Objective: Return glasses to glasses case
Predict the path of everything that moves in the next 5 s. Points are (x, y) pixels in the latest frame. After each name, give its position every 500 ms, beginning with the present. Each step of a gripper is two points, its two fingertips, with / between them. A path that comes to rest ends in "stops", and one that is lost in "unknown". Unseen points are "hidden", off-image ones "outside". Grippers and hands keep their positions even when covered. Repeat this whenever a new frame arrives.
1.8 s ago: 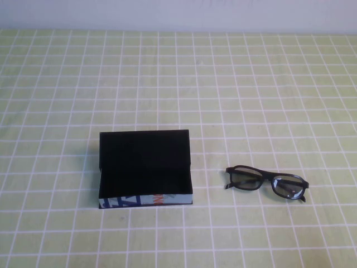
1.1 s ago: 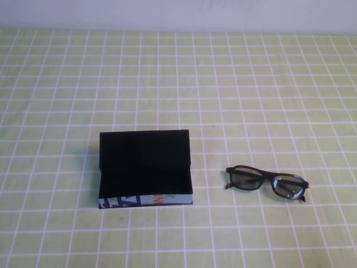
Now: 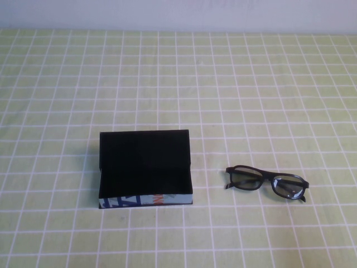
black-framed glasses: (267, 183) (267, 183) (267, 183) (267, 183) (267, 183) (267, 183) (267, 183) (267, 183) (267, 183) (261, 175) (242, 160)
robot's right gripper: outside (355, 225)/(355, 225) (319, 227)/(319, 227) (264, 199)/(264, 199) (262, 183)/(267, 165) (266, 184)/(269, 168) (266, 190)/(269, 174) (264, 186)/(266, 172) (263, 186)/(266, 173) (264, 182)/(265, 180) (239, 161)/(239, 160)

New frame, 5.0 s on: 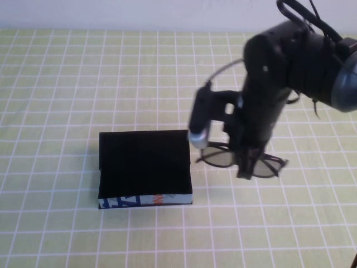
black-framed glasses: (242, 160) (188, 171) (146, 181) stops
robot's left gripper: outside outside outside outside outside outside outside outside outside outside (102, 232)/(102, 232)
robot's right gripper: (239, 161)/(239, 160) (156, 173)/(155, 171) (145, 184)/(145, 182) (146, 180)/(146, 178) (145, 179)/(144, 177) (144, 186)/(144, 182) (145, 173)/(144, 155) (169, 122)/(169, 122) (183, 100)/(183, 100) (177, 106)/(177, 105) (180, 110)/(180, 110)

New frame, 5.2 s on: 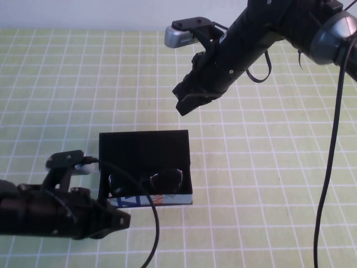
black glasses case: (146, 169) (146, 169) (146, 170) (146, 170) (146, 170) (145, 175) (143, 187) stops
robot's left gripper: (128, 221)/(128, 221) (134, 206)/(134, 206) (134, 206)/(134, 206) (134, 207)/(134, 207) (133, 207)/(133, 207) (132, 207)/(132, 207) (118, 194)/(118, 194) (69, 180)/(69, 180) outside outside outside
robot's right gripper: (181, 110)/(181, 110) (174, 99)/(174, 99) (171, 129)/(171, 129) (168, 122)/(168, 122) (166, 130)/(166, 130) (166, 143)/(167, 143) (156, 191)/(156, 191) (156, 190)/(156, 190) (187, 147)/(187, 147) (284, 198)/(284, 198) (329, 256)/(329, 256)

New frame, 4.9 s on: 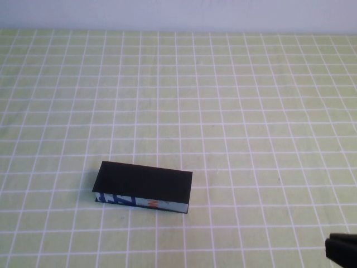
robot's right gripper: (329, 243)/(329, 243) (332, 236)/(332, 236) outside outside outside stops

